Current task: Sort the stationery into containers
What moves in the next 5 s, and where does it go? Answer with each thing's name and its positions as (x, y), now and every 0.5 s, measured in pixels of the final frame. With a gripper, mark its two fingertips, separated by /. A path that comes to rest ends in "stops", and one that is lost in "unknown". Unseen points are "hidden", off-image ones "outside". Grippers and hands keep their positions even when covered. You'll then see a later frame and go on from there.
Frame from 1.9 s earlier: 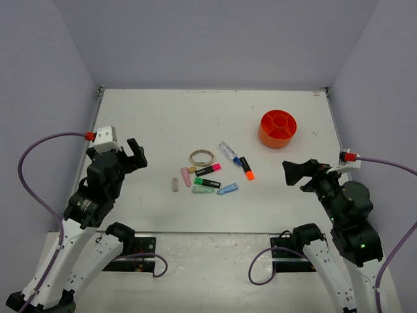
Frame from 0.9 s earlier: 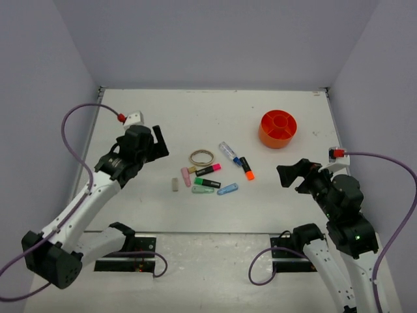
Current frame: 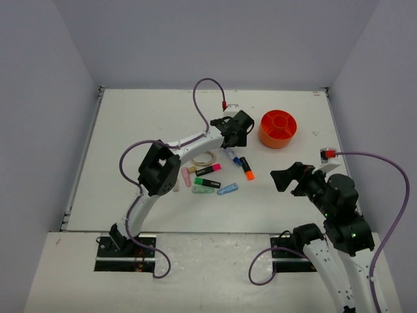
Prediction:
clear spray bottle with blue cap: (230, 153) (230, 153) (226, 155) (224, 158) (226, 157) (227, 156) (229, 154) (230, 153) (254, 130) (277, 106) (280, 106)
robot's left gripper: (216, 142)/(237, 142) (216, 146)/(232, 146) (220, 150)/(228, 149) (220, 151)/(226, 151) (228, 140)/(234, 137) (233, 144)/(237, 141) (228, 144)/(233, 141) (212, 150)/(226, 147) (171, 144)/(192, 140) (135, 159)/(158, 155) (122, 167)/(145, 163)
robot's right gripper: (272, 171)/(292, 172) (271, 172)/(290, 172) (270, 172)/(289, 172) (268, 173)/(287, 173) (250, 180)/(259, 178) (234, 180)/(239, 177) (230, 166)/(232, 166) (236, 167)/(239, 164) (256, 141)/(260, 141) (275, 108)/(280, 109) (280, 99)/(284, 100)

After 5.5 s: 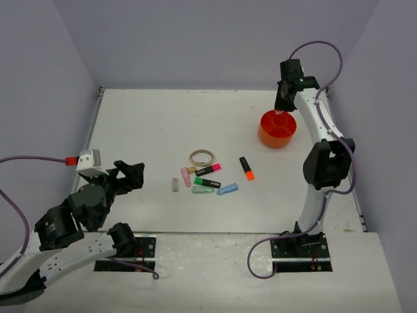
clear spray bottle with blue cap: (281, 108) hidden (281, 103) (282, 103) (283, 103) (276, 105) (244, 114) (221, 138) (210, 160) (213, 164) (216, 166)
robot's left gripper: (119, 168)/(142, 163) (118, 168)/(141, 164) (117, 168)/(139, 163) (116, 168)/(139, 163) (116, 169)/(138, 163) (116, 169)/(138, 164) (148, 161)/(170, 163) (191, 143)/(211, 161) (194, 147)/(209, 165) (212, 167)/(214, 174) (211, 168)/(214, 174)
robot's right gripper: (280, 110)/(285, 111) (280, 108)/(283, 109) (279, 107)/(283, 108) (280, 110)/(283, 111) (280, 111)/(283, 112) (281, 109)/(285, 109) (259, 107)/(263, 107) (223, 151)/(224, 148) (225, 161)/(225, 157) (228, 165)/(227, 160) (223, 163)/(222, 158)

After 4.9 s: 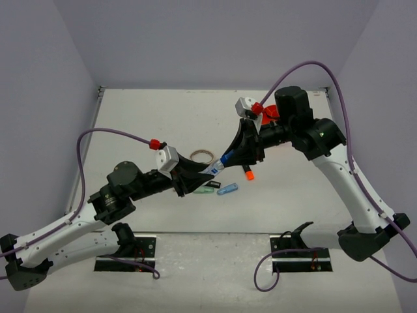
clear spray bottle with blue cap: (216, 167) (215, 162) (245, 122) (273, 93) (280, 99) (281, 101) (281, 103) (280, 105) stops
robot's left gripper: (211, 168)/(214, 174) (206, 157)/(217, 175) (143, 140)/(165, 146) (125, 159)/(149, 161) (129, 164)/(153, 168) (129, 164)/(153, 168) (129, 164)/(153, 168) (130, 163)/(155, 166) (133, 165)/(160, 165) (144, 167)/(170, 170) (144, 166)/(170, 169)
robot's right gripper: (223, 163)/(222, 159) (218, 158)/(217, 154) (245, 113)/(248, 112) (278, 85)/(282, 86) (284, 93)/(287, 94) (282, 97)/(286, 98) (276, 98)/(288, 101) (268, 81)/(285, 83) (232, 148)/(242, 146) (213, 149)/(220, 148) (211, 154)/(216, 153)

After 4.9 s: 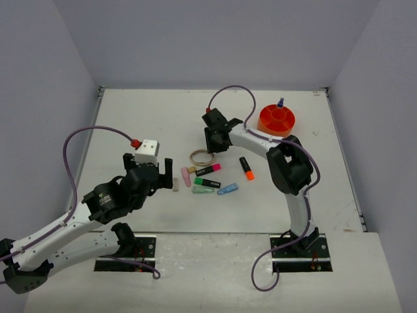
beige tape roll: (202, 158) (205, 154) (211, 143) (219, 143) (233, 136) (258, 113) (267, 107) (265, 111) (265, 116) stops
robot's left gripper: (144, 166)/(170, 169) (144, 165)/(170, 169) (153, 162)/(178, 164) (199, 141)/(216, 144) (223, 137)/(225, 138) (256, 107)/(259, 108) (261, 102)/(263, 103) (262, 107)/(264, 108) (256, 106)/(268, 108) (222, 92)/(246, 91) (150, 138)/(175, 134)
robot's right gripper: (211, 153)/(216, 152) (214, 155)/(214, 155) (221, 145)/(221, 145) (235, 145)/(236, 145) (236, 146)/(242, 146) (284, 147)/(309, 154) (295, 156)/(320, 163) (293, 160)/(319, 166) (293, 160)/(319, 166) (268, 163)/(293, 164) (238, 168)/(261, 166)

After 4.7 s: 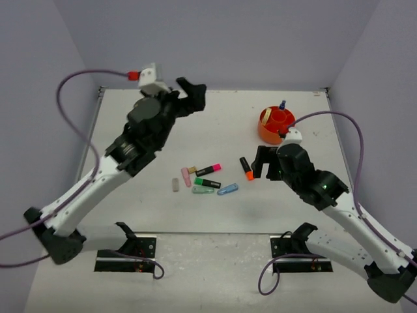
small tan eraser: (192, 170) (192, 170) (192, 170) (192, 170) (192, 170) (190, 177) (192, 178) (196, 182) (198, 185) (198, 186) hidden
robot's left gripper: (180, 92)/(205, 87) (140, 154)/(165, 151) (136, 161)/(161, 160) (131, 163)/(157, 160) (124, 163)/(148, 160) stops
robot's right gripper: (252, 164)/(276, 164) (234, 169)/(256, 167) (226, 178)/(238, 176) (200, 171)/(210, 167) (191, 168)/(200, 164) (186, 174)/(195, 170) (191, 173)/(193, 173) (193, 179)/(200, 176) (193, 184)/(201, 181) (196, 184)/(199, 182) (244, 125)/(248, 126)

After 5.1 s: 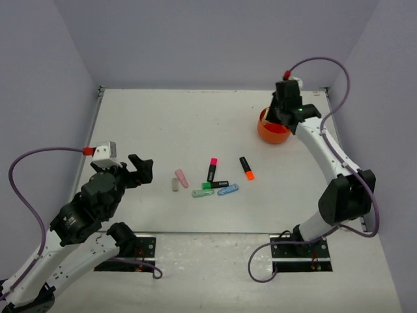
small tan eraser: hidden (302, 114) (296, 115) (292, 117) hidden hidden (285, 125) stops
robot's left gripper: (127, 163)/(151, 160) (130, 163)/(155, 161) (131, 162)/(155, 160) (130, 162)/(154, 160) (130, 162)/(154, 160) (124, 163)/(148, 160) (124, 163)/(148, 160) (124, 163)/(149, 160) (125, 163)/(149, 160) (128, 163)/(152, 160) (137, 163)/(161, 162)
robot's right gripper: (269, 117)/(273, 118) (305, 106)/(309, 108) (296, 112)/(300, 113) (291, 114)/(296, 116) (288, 114)/(296, 117) (195, 144)/(204, 141) (172, 184)/(180, 181) (172, 188)/(180, 185) (175, 187)/(178, 185) (186, 167)/(190, 166) (296, 114)/(300, 116)

